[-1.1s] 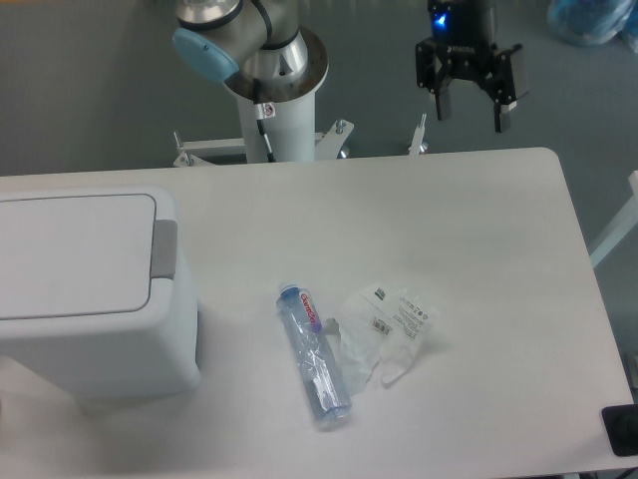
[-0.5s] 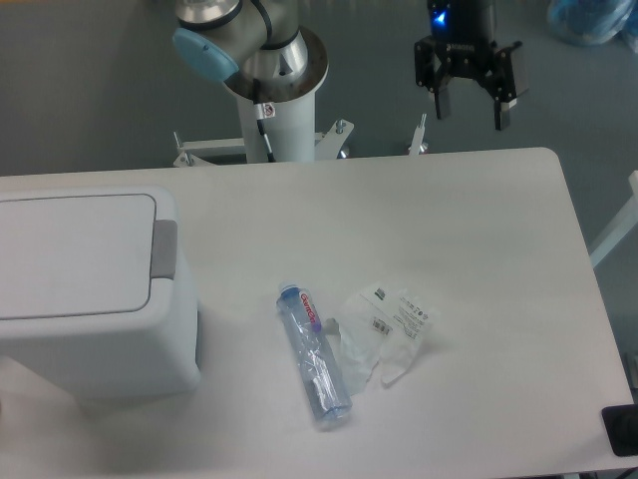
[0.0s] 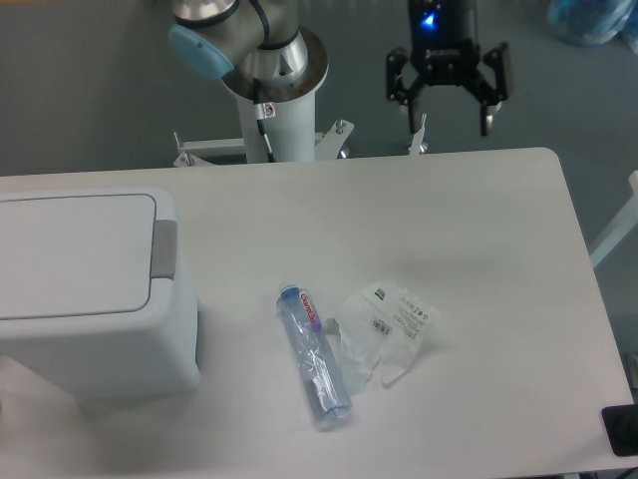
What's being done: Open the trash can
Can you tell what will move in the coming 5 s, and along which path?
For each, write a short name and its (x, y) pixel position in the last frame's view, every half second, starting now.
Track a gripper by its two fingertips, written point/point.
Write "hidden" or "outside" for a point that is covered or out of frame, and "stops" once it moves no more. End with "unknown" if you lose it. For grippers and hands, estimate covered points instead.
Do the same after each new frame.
gripper: (486, 131)/(419, 131) (425, 168)/(353, 167) (349, 204)/(275, 202) (297, 219)/(222, 213) (270, 246)/(193, 239) (257, 262)/(180, 253) (250, 264)/(174, 254) stops

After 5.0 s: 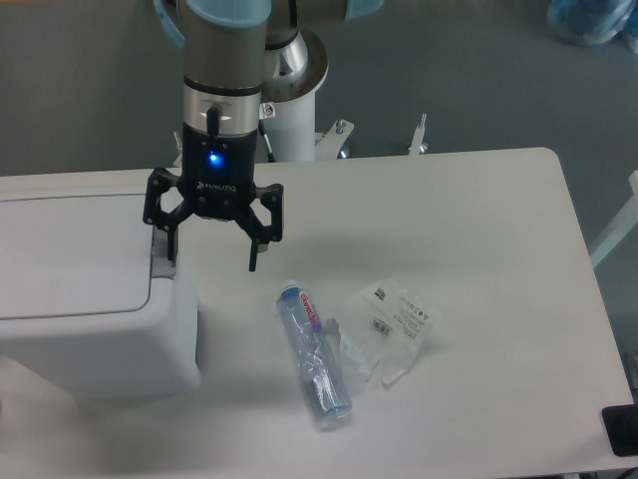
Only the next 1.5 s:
white trash can lid: (74, 255) (10, 208) (3, 244) (3, 244)
gripper: (251, 267)/(176, 257) (250, 267)/(176, 257) (249, 249)/(169, 239) (324, 242)/(243, 244)

